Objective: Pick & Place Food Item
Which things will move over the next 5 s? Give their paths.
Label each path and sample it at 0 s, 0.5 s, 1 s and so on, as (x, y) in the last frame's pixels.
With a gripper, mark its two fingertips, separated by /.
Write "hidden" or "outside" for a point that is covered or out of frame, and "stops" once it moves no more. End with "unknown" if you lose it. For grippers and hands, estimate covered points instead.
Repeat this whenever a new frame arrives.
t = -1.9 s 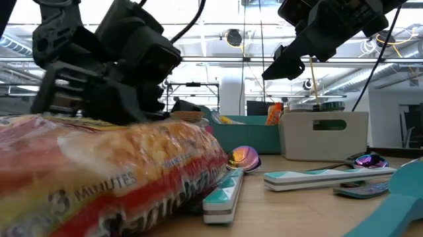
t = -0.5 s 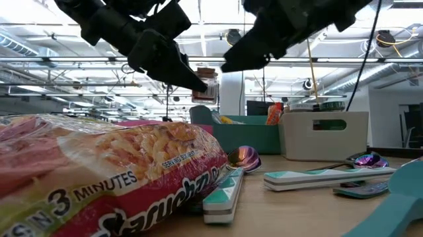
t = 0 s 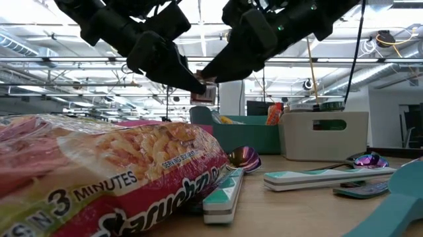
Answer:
small spice jar: (204, 88) (204, 87) (262, 65) (307, 95) (301, 118) (296, 126) (296, 126) (296, 127) hidden hidden hidden
robot's left gripper: (207, 89)/(204, 90) (208, 88)/(206, 86) (208, 89)/(207, 83) stops
robot's right gripper: (212, 78)/(212, 84) (213, 77)/(214, 80) (265, 54)/(265, 59) (306, 80)/(306, 84) (302, 102)/(304, 103) (301, 109)/(303, 111) (302, 110)/(304, 112) (301, 105)/(303, 107) (303, 79)/(303, 86) (302, 53)/(298, 64) (307, 42)/(299, 56)

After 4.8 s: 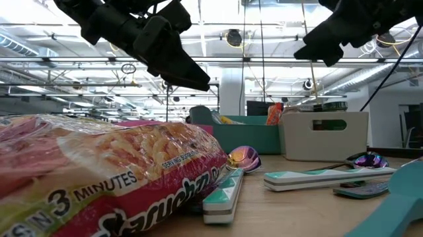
ramen noodle packet: (100, 174) (100, 174) (100, 173) (101, 172) (103, 172) (108, 169) (136, 138) (164, 107) (185, 85) (206, 96) (211, 79)
spoon with teal patterned handle: (227, 190) (227, 190) (227, 190) (232, 190) (240, 191) (248, 192) stops
robot's left gripper: (209, 88)/(208, 81) (209, 84)/(199, 64) (156, 108)/(82, 90) (147, 160)/(62, 165) (134, 152)/(104, 156) (128, 146)/(127, 146) (160, 53)/(160, 53) (180, 42)/(180, 42) (180, 42)/(180, 42) (181, 41)/(181, 41) (189, 30)/(188, 30)
robot's right gripper: (306, 41)/(298, 54) (307, 43)/(299, 56) (306, 41)/(298, 54) (304, 36)/(296, 51) (304, 37)/(296, 51) (304, 37)/(296, 51) (288, 29)/(283, 44) (247, 43)/(241, 62) (219, 50)/(214, 73) (218, 59)/(217, 63) (226, 44)/(226, 45)

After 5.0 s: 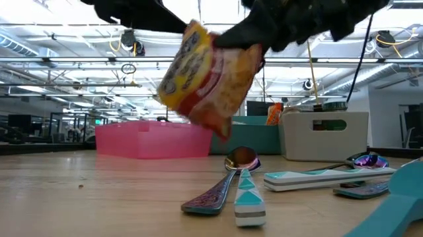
ramen noodle packet: (209, 79) (234, 84) (254, 93) (253, 116) (253, 121) stops
silver metal spoon: (336, 166) (336, 166) (336, 166) (336, 166) (336, 166) (336, 166) (336, 166) (336, 166) (330, 163) (320, 158) (309, 152)
beige plastic bin: (324, 136) (324, 136) (324, 136) (324, 136) (324, 136) (324, 136) (324, 136) (324, 136) (322, 136) (318, 136) (314, 136)
robot's left gripper: (189, 29)/(189, 29) (186, 31)/(186, 31) (187, 31)/(187, 32) (187, 31)/(187, 32) (187, 32)/(187, 32) (187, 41)/(188, 40) (190, 43)/(191, 42) stops
robot's right gripper: (223, 48)/(223, 48) (249, 26)/(249, 26) (259, 80)/(259, 80) (257, 107)/(259, 107) (246, 75)/(255, 79) (306, 57)/(303, 74) (377, 113)/(376, 129) (371, 134)/(375, 148) (372, 145)/(374, 154) (364, 142)/(364, 142) (352, 130)/(352, 130)

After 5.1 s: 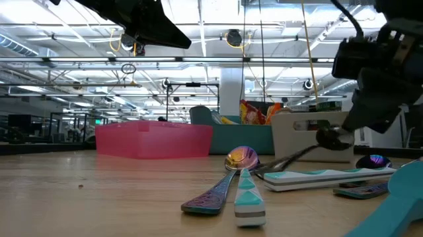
silver metal spoon: (307, 151) (320, 120) (320, 111) (320, 111) (320, 111) (299, 74) (192, 53) (173, 95) (180, 115) hidden hidden
robot's left gripper: (190, 45)/(190, 43) (197, 39)/(199, 31) (226, 54)/(230, 36) (258, 82)/(266, 60) (303, 69)/(316, 51) (289, 31)/(289, 30) (178, 25)/(178, 24) (161, 84)/(161, 83) (178, 99)/(181, 97) (167, 104)/(179, 100) (164, 104)/(181, 101)
robot's right gripper: (347, 121)/(347, 121) (325, 68)/(325, 68) (306, 54)/(306, 54) (305, 51)/(305, 51) (305, 52)/(305, 52) (302, 41)/(302, 41) (304, 26)/(304, 26) (299, 31)/(299, 31) (300, 38)/(300, 38) stops

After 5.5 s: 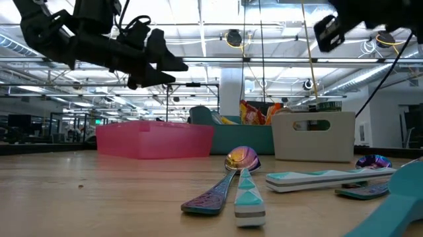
purple and green spoon: (367, 169) (367, 169) (367, 169) (367, 169) (367, 169) (366, 169) (362, 171) (353, 170) (352, 170) (355, 170) (351, 166)
large iridescent spoon: (225, 179) (225, 179) (225, 179) (225, 179) (225, 179) (225, 179) (222, 176) (216, 168) stops
spoon with teal patterned handle: (248, 192) (248, 192) (248, 192) (248, 192) (248, 192) (248, 192) (227, 189) (167, 179) (162, 175) stops
spoon with teal patterned handle: (342, 178) (342, 178) (342, 178) (341, 178) (339, 178) (334, 176) (318, 165) (284, 160) (281, 164) (274, 156) (267, 169)
iridescent spoon with gold bowl: (385, 184) (385, 184) (385, 184) (384, 184) (382, 183) (377, 178) (356, 168) (323, 163) (339, 170) (344, 173) (346, 173)
teal plastic utensil: (398, 204) (398, 204) (398, 204) (398, 204) (398, 204) (402, 210) (412, 228) stops
robot's left gripper: (177, 78)/(188, 67) (175, 88)/(187, 79) (174, 91)/(186, 81) (174, 91)/(186, 82) (174, 91)/(186, 82) (174, 92)/(186, 83) stops
robot's right gripper: outside outside (417, 119)/(405, 137) outside outside outside (396, 136)/(396, 137) (353, 134)/(352, 135) (355, 131)/(350, 138) (363, 149)/(361, 156) (366, 150)/(365, 152)

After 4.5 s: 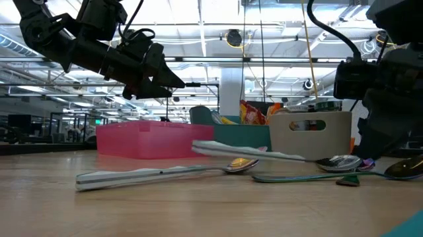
purple and green spoon: (355, 170) (354, 170) (311, 111) (268, 52) (237, 70) (232, 65) (229, 70) (202, 66) hidden hidden hidden
spoon with teal patterned handle: (274, 155) (268, 169) (262, 169) (257, 169) stops
iridescent spoon with gold bowl: (344, 173) (345, 173) (365, 178) (386, 182) (394, 184) stops
robot's left gripper: (173, 93)/(185, 85) (173, 94)/(185, 85) (173, 94)/(185, 85) (173, 94)/(185, 84) (204, 60)/(212, 43) (218, 77)/(230, 64) (225, 79)/(228, 75) (209, 63)/(209, 63) (157, 103)/(157, 103) (152, 120)/(152, 120) (149, 121)/(156, 118)
robot's right gripper: (362, 148)/(360, 156) (366, 150)/(365, 153) (353, 131)/(353, 131) (307, 55)/(307, 55) (264, 56)/(264, 56) (258, 52)/(258, 52) (260, 57)/(260, 57) stops

